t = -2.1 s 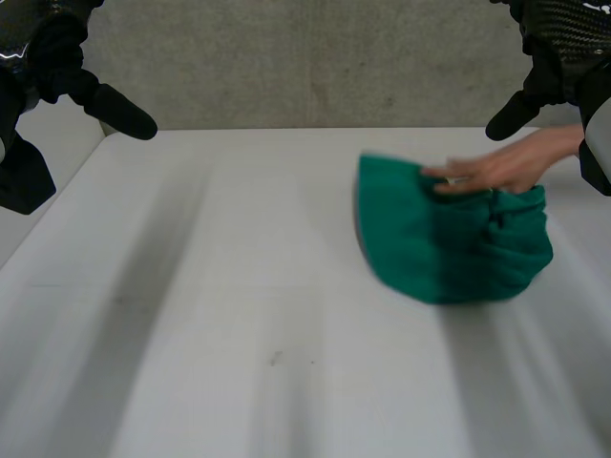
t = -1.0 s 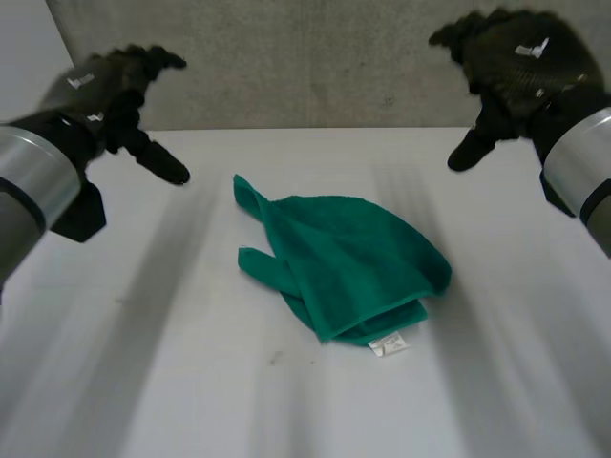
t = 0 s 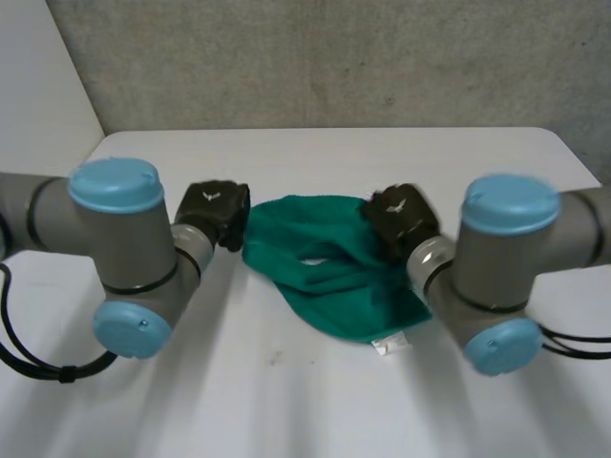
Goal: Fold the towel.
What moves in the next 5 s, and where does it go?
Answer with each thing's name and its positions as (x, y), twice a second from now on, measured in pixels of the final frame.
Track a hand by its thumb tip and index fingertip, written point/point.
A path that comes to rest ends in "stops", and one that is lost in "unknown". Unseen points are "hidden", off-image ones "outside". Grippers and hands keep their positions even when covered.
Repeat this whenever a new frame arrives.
green towel: (336, 265) (352, 214) (338, 231) (331, 284) (333, 281) (318, 260) (296, 222) (345, 286) (335, 277) (326, 272) (325, 277)
left robot hand: (235, 248)/(243, 230) (242, 231)/(247, 174) (217, 250)/(215, 158) (186, 261)/(180, 169) (279, 304)/(290, 266) (242, 217)/(252, 185) (164, 182)/(173, 153) (182, 249)/(193, 226) (197, 247)/(205, 228) (195, 247)/(202, 227) (199, 256)/(207, 235)
right robot hand: (384, 250)/(364, 212) (415, 107)/(404, 75) (350, 153)/(330, 95) (315, 280)/(287, 191) (458, 288)/(442, 202) (446, 278)/(439, 208) (424, 205)/(411, 168) (437, 269)/(405, 240) (454, 219)/(414, 167) (407, 293)/(391, 243) (439, 277)/(418, 243)

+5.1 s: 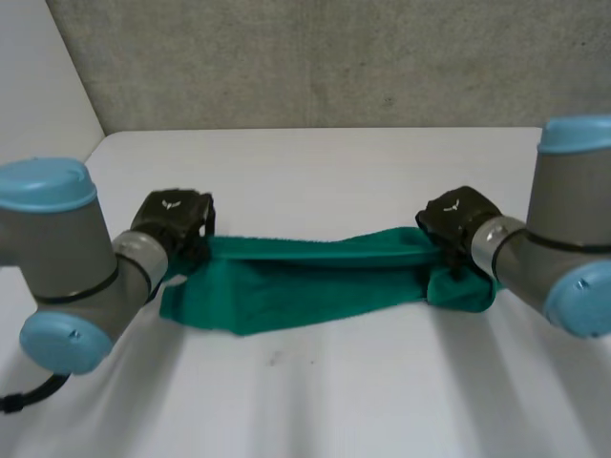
green towel: (325, 278) (322, 258) (318, 240) (315, 221) (313, 220) (314, 218) (322, 232) (328, 160) (318, 164) (323, 209) (330, 237)
left robot hand: (200, 258)/(208, 237) (193, 246)/(201, 225) (180, 240)/(189, 219) (168, 235)/(177, 214) (162, 230)/(171, 209) (157, 227)/(167, 206) (141, 255)/(154, 231) (139, 113)/(152, 86) (149, 177)/(158, 152) (152, 269)/(169, 222) (161, 303)/(176, 256)
right robot hand: (451, 267)/(426, 237) (454, 266)/(435, 231) (455, 272)/(442, 232) (456, 279)/(450, 234) (458, 268)/(453, 240) (469, 243)/(461, 219) (544, 227)/(505, 192) (550, 106)/(529, 74) (506, 169)/(490, 135) (511, 240)/(497, 210) (523, 277)/(512, 252)

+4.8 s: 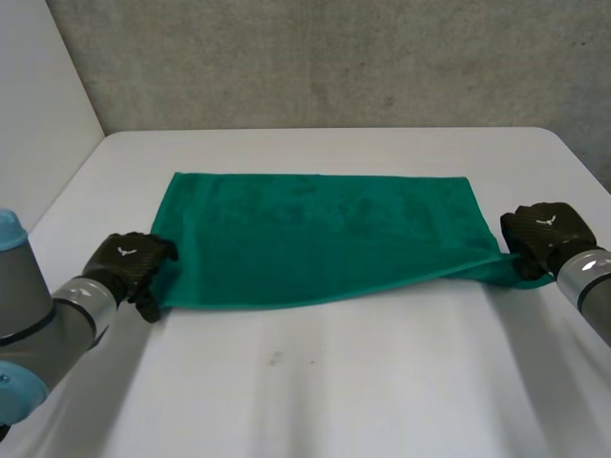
green towel: (329, 238) (331, 237) (327, 257) (325, 255) (323, 253) (327, 255) (349, 260) (395, 268) (339, 269) (336, 271) (321, 273)
left robot hand: (154, 317)/(175, 255) (171, 283)/(178, 259) (139, 321)/(153, 296) (152, 271)/(161, 247) (164, 221)/(170, 198) (174, 229)/(188, 153) (169, 262)/(185, 185) (164, 266)/(180, 184) (188, 264)/(207, 180) (267, 264)/(287, 180) (237, 265)/(253, 177)
right robot hand: (522, 273)/(511, 248) (525, 282)/(513, 258) (535, 316)/(497, 268) (506, 270)/(480, 232) (478, 224)/(462, 197) (499, 227)/(484, 155) (552, 273)/(540, 246) (541, 223)/(517, 187) (314, 299)/(271, 254) (427, 297)/(399, 230) (379, 261)/(351, 197)

